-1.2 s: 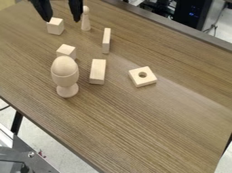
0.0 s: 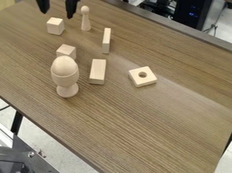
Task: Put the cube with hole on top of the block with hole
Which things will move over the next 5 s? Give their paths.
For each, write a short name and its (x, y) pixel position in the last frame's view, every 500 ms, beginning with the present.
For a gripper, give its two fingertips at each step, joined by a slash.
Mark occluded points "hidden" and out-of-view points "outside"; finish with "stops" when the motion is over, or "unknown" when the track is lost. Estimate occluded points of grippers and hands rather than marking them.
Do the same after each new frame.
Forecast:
wooden cube with hole: (55, 26) (55, 26) (55, 26) (56, 27) (56, 29) (54, 30) (53, 32) (53, 31) (54, 27) (80, 23) (128, 42)
black robot gripper: (45, 13)/(69, 18) (41, 18)/(64, 21) (37, 22)/(58, 24) (38, 24)/(58, 25) (42, 24)/(62, 25) (42, 27)/(61, 27) (43, 30)/(60, 30) (43, 30)/(60, 29) (43, 27)/(62, 25) (67, 23)/(90, 20) (114, 43)/(139, 38)

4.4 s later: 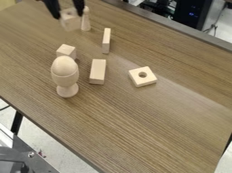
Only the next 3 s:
wooden cube with hole: (70, 19) (118, 38) (153, 53) (157, 59) (153, 62) (149, 65) (147, 66)
black robot gripper: (58, 19)/(80, 16) (105, 39)/(130, 34) (139, 56)/(165, 49) (143, 62)/(168, 55) (140, 64)/(164, 58) (137, 66)/(160, 62) (134, 66)/(158, 64)

